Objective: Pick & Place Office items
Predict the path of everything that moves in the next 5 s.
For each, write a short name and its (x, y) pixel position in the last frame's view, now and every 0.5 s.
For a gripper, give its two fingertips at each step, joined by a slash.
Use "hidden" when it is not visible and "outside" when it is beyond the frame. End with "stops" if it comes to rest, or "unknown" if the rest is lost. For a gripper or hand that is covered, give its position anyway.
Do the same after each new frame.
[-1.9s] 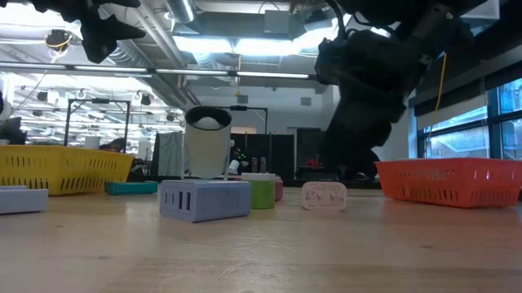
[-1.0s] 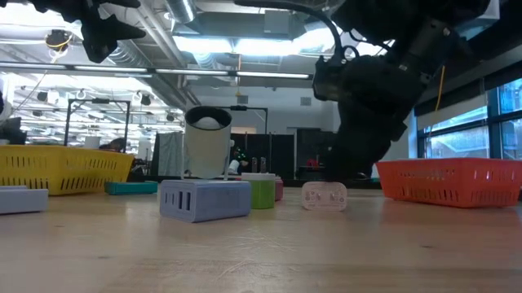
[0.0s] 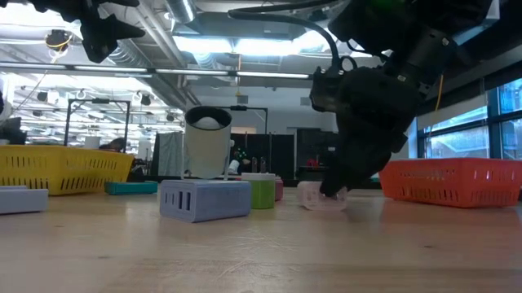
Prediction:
light pink charger: (322, 196) (314, 174) (305, 152) (315, 76) (359, 54) (376, 53) (387, 81) (419, 124) (447, 143) (471, 156) hidden
robot's left gripper: (144, 34)/(138, 7) (143, 34)/(138, 7) (149, 11)/outside outside outside (150, 2)/outside (158, 20)/(153, 2) (163, 28)/(158, 9) (170, 43)/(166, 24) (170, 44)/(167, 24) (170, 42)/(165, 20)
robot's right gripper: (324, 195)/(328, 200) (324, 195)/(327, 200) (311, 163)/(315, 173) (311, 71)/(316, 84) (365, 51)/(369, 65) (377, 47)/(378, 66) (388, 75)/(391, 92) (418, 117)/(426, 134) (449, 139)/(456, 147) (471, 154)/(481, 159) (473, 154)/(483, 160)

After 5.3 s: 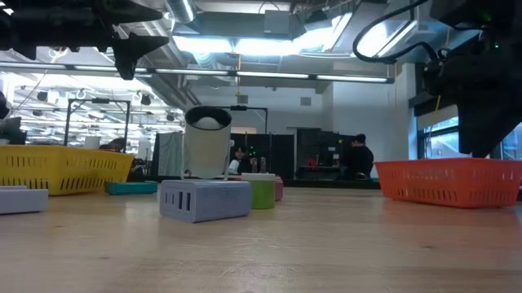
red charger block: (259, 188) (259, 188) (259, 188) (259, 188) (259, 188) (259, 188) (259, 188) (260, 187) (265, 181) (275, 183) (276, 167)
robot's right gripper: (464, 154)/(478, 160) (440, 142)/(453, 148) (371, 80)/(375, 89) (322, 94)/(318, 91) (287, 111)/(276, 108) (282, 149)/(255, 144) (264, 159)/(238, 154) (264, 181)/(239, 176) (280, 196)/(256, 192) (277, 193)/(256, 190) (276, 182)/(268, 183)

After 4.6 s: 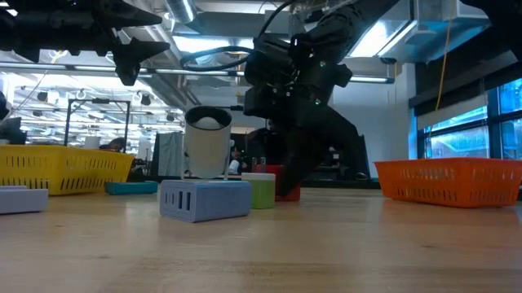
red charger block: (277, 183) (276, 163) (270, 85) (301, 29) (352, 26) (385, 41) (391, 69) (406, 101) (414, 132) (418, 152) (421, 156)
robot's left gripper: (169, 45)/(162, 22) (169, 40)/(161, 17) (169, 22)/outside (156, 6)/outside (146, 3)/outside (149, 17)/(143, 0) (149, 25)/(141, 7) (149, 27)/(140, 5) (149, 27)/(140, 5) (151, 34)/(142, 12) (151, 32)/(141, 10)
robot's right gripper: (280, 194)/(261, 192) (273, 173)/(265, 175) (251, 81)/(248, 86) (288, 21)/(287, 27) (349, 33)/(349, 40) (373, 42)/(372, 50) (378, 69)/(378, 76) (393, 104)/(396, 111) (401, 144)/(407, 151) (400, 153)/(409, 162) (394, 148)/(408, 163)

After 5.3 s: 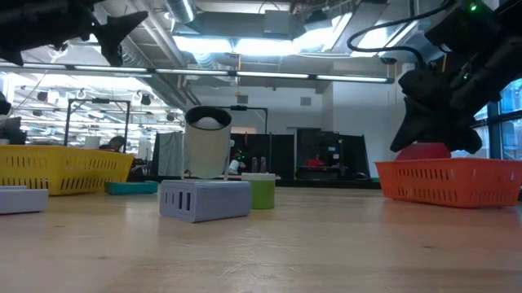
robot's left gripper: (148, 14)/outside (148, 15)/outside (148, 15)/outside (150, 18)/outside outside (161, 24)/(153, 2) (163, 34)/(155, 11) (163, 35)/(154, 11) (163, 33)/(154, 9) stops
robot's right gripper: (392, 151)/(406, 163) (390, 152)/(405, 162) (374, 113)/(387, 121) (348, 68)/(354, 85) (342, 37)/(342, 59) (329, 82)/(332, 104) (296, 118)/(301, 141) (266, 152)/(277, 173) (258, 152)/(273, 172) (248, 177)/(265, 195) (244, 185)/(259, 200)

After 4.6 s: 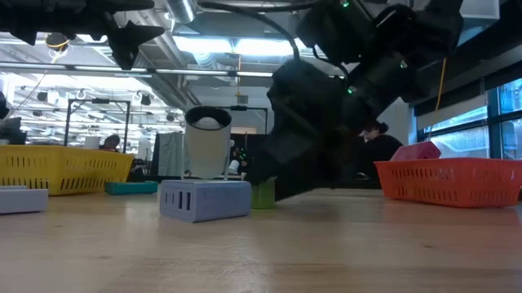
green and white plug adapter: (259, 190) (255, 188) (255, 181) (259, 168) (326, 114) (388, 82) (429, 124) (449, 133) hidden hidden hidden
robot's left gripper: (164, 30)/(154, 7) (164, 30)/(154, 6) (163, 29)/(154, 6) (163, 27)/(153, 4) outside (153, 34)/(145, 9) (170, 57)/(165, 32) (177, 69)/(173, 45) (175, 76)/(172, 54) (170, 91)/(170, 71) (171, 84)/(173, 66)
robot's right gripper: (247, 185)/(264, 202) (245, 186)/(258, 199) (247, 187)/(254, 195) (253, 170)/(260, 179) (310, 67)/(314, 75) (384, 83)/(389, 91) (426, 123)/(434, 129) (448, 135)/(456, 138) (452, 166)/(462, 167) (440, 165)/(458, 168) (433, 141)/(449, 145)

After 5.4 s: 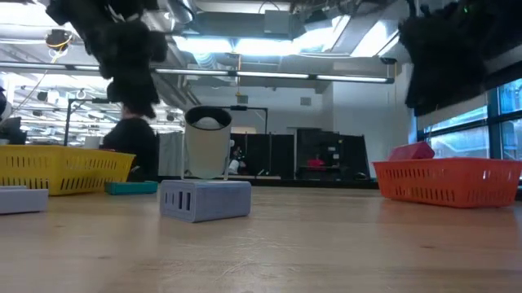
flat teal block: (131, 188) (131, 188) (131, 188) (131, 188) (132, 188) (157, 170) (171, 147) (140, 100) (102, 87) (67, 118) (54, 140)
robot's left gripper: (155, 115)/(159, 102) (146, 163)/(150, 159) (140, 175)/(141, 177) (131, 190)/(133, 192) (131, 193)/(133, 195) (133, 189)/(134, 190) (187, 149)/(190, 147) (163, 57)/(168, 47) (101, 92)/(104, 82) (65, 129)/(70, 126) (55, 143)/(59, 144)
robot's right gripper: (409, 108)/(423, 114) (387, 79)/(399, 87) (386, 71)/(396, 80) (387, 65)/(396, 75) (384, 78)/(393, 84) (382, 78)/(392, 84) (382, 78)/(391, 84) (382, 77)/(390, 84) (376, 71)/(385, 81) stops

